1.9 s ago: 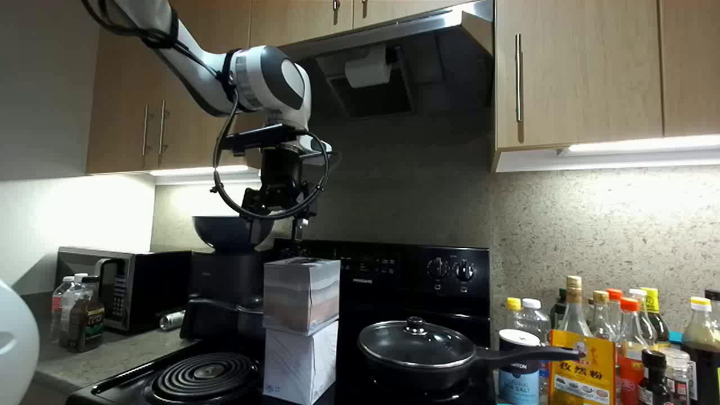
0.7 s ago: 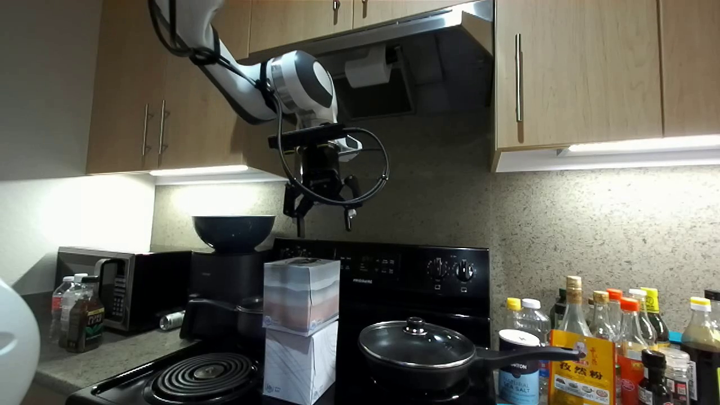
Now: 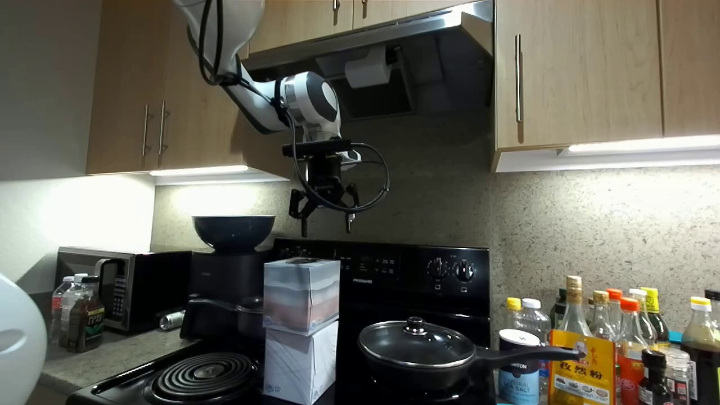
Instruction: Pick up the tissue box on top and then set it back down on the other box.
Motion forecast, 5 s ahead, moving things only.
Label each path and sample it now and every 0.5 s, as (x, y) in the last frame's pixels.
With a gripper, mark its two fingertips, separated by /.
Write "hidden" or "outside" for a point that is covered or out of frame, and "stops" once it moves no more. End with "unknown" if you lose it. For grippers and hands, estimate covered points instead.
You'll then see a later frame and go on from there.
gripper: (347, 232)/(307, 236) (329, 249)/(293, 248) (347, 257)/(316, 262) (347, 262)/(327, 266) (340, 266)/(336, 267) (339, 266)/(332, 267) (341, 255)/(317, 260) (342, 253)/(311, 258) (336, 264)/(306, 264) (333, 267)/(308, 266) (328, 271)/(316, 270)

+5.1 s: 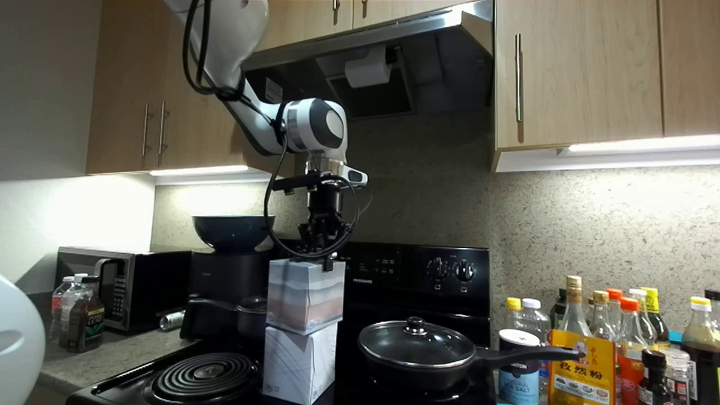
striped pastel tissue box: (306, 294) (321, 282) (320, 269) (328, 269) (339, 267) (336, 264) (318, 266) (309, 273) (309, 281) (309, 285) (307, 289)
gripper: (328, 270)/(319, 270) (346, 252)/(337, 254) (342, 241)/(336, 243) (345, 240)/(340, 241) (355, 240)/(350, 242) (353, 237)/(349, 238) (330, 240)/(326, 241) (326, 251)/(322, 251) (327, 255)/(322, 256) (330, 259)/(327, 259) (329, 261)/(326, 262)

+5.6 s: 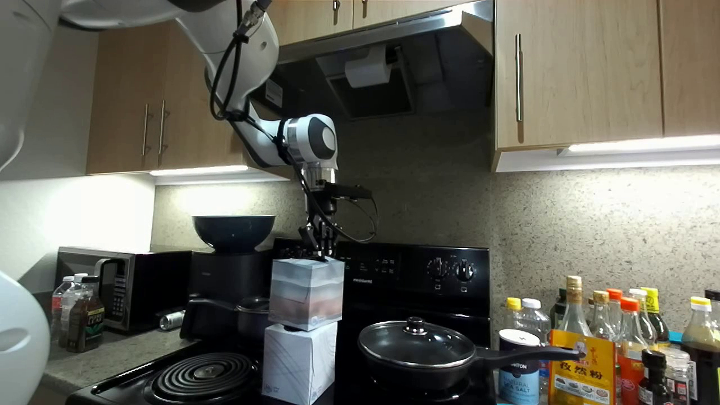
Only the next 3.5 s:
gripper: (326, 266)/(322, 266) (321, 267)/(317, 267) (326, 269)/(314, 272) (332, 268)/(307, 274) (338, 256)/(309, 264) (342, 239)/(312, 249) (344, 220)/(312, 230) unknown

